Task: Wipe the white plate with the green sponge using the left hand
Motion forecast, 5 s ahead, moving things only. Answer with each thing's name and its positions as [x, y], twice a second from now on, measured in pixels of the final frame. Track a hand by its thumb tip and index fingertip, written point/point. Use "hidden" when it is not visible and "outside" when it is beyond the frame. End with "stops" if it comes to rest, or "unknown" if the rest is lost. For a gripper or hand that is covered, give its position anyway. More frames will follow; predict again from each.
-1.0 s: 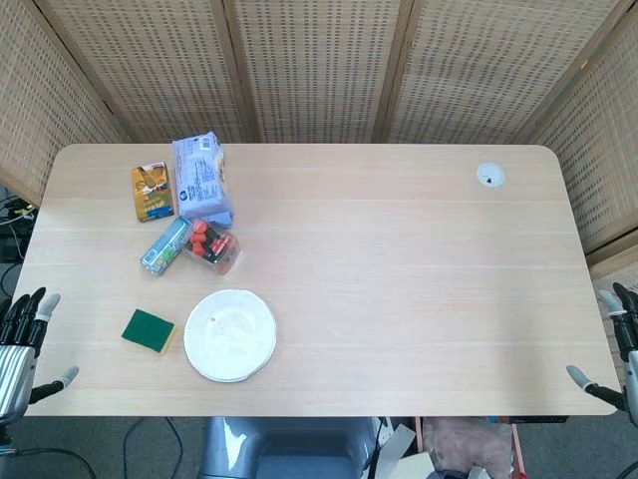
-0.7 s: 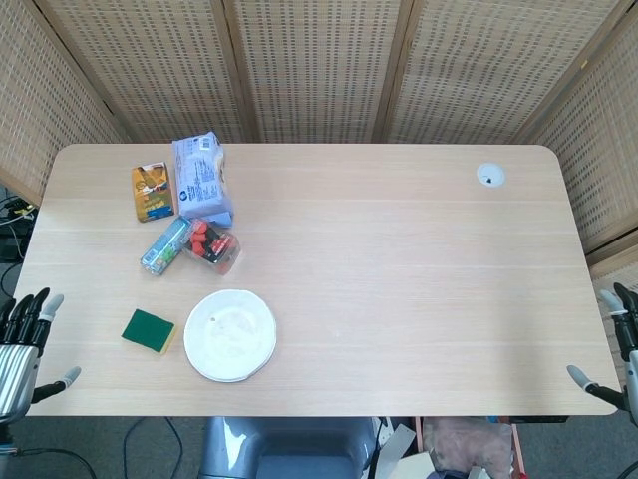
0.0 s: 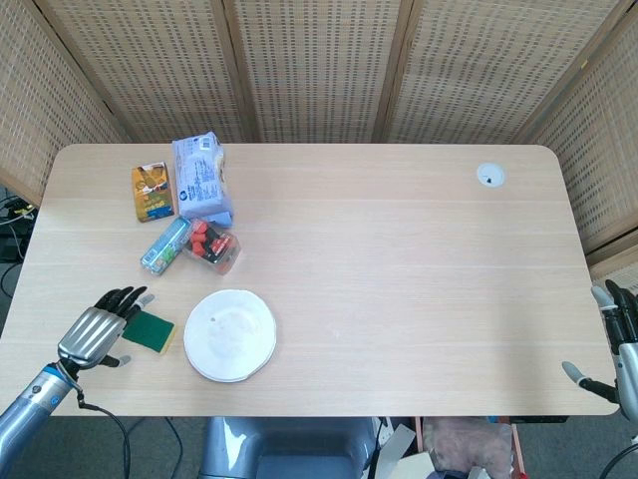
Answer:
green and yellow sponge: [150, 330] [150, 330] [149, 335] [159, 321] [214, 317] [215, 314] [219, 316] [214, 310] [222, 322] [219, 324] [212, 319]
left robot hand: [129, 358]/[153, 296] [148, 358]/[176, 307] [149, 358]/[169, 321] [159, 344]/[176, 304] [216, 338]/[229, 298] [218, 334]/[228, 294] [224, 336]/[233, 296] [219, 330]/[230, 292] [225, 342]/[236, 302] [223, 343]/[233, 304] [215, 339]/[225, 298]

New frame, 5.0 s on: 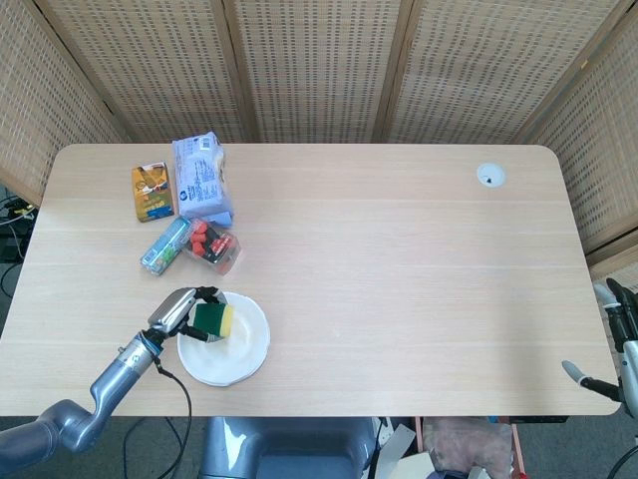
green and yellow sponge: [212, 319] [213, 325] [211, 312] [218, 321] [213, 313] [209, 317] [216, 319] [223, 316] [226, 314] [176, 308] [145, 304]
left robot hand: [215, 339]/[225, 298] [218, 345]/[228, 306] [216, 332]/[225, 292] [222, 340]/[232, 301] [218, 333]/[227, 294] [214, 336]/[223, 297] [220, 339]/[230, 300] [228, 337]/[241, 297] [231, 335]/[244, 296] [182, 328]/[194, 289] [152, 324]/[162, 286]

